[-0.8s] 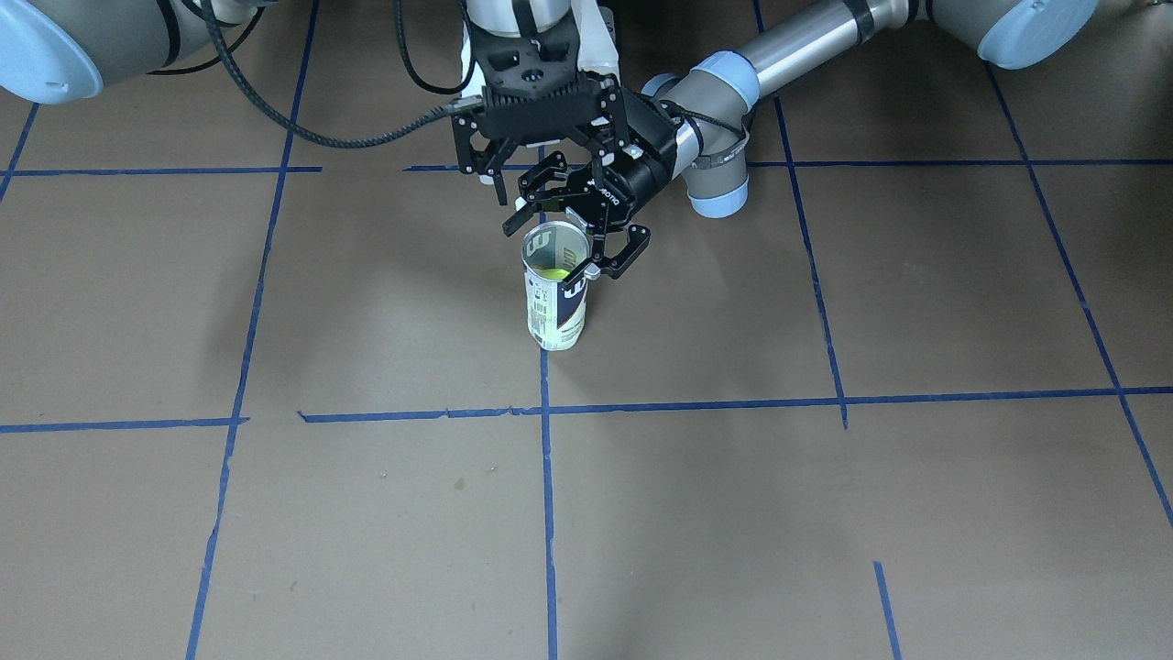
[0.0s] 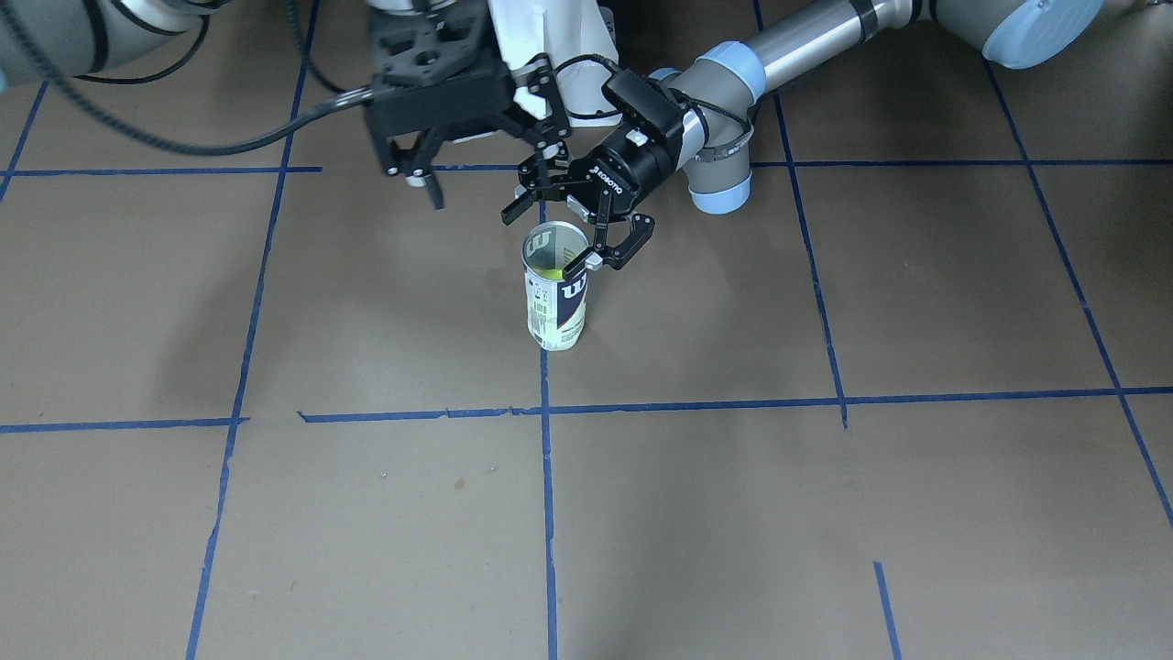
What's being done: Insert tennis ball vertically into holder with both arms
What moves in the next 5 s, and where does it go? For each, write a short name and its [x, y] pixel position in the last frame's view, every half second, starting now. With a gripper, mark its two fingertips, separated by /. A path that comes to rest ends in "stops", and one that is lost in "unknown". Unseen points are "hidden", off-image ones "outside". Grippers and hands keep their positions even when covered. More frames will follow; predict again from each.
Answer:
robot's left gripper: [564, 268]/[506, 215] [571, 249]/[509, 200] [614, 278]/[546, 235] [729, 341]/[658, 300] [918, 396]/[833, 354] [1154, 389]/[1050, 346] outside outside outside/[1171, 231] stops
robot's right gripper: [505, 190]/[406, 213] [332, 242]/[227, 270] [73, 267]/outside outside outside outside outside outside stops

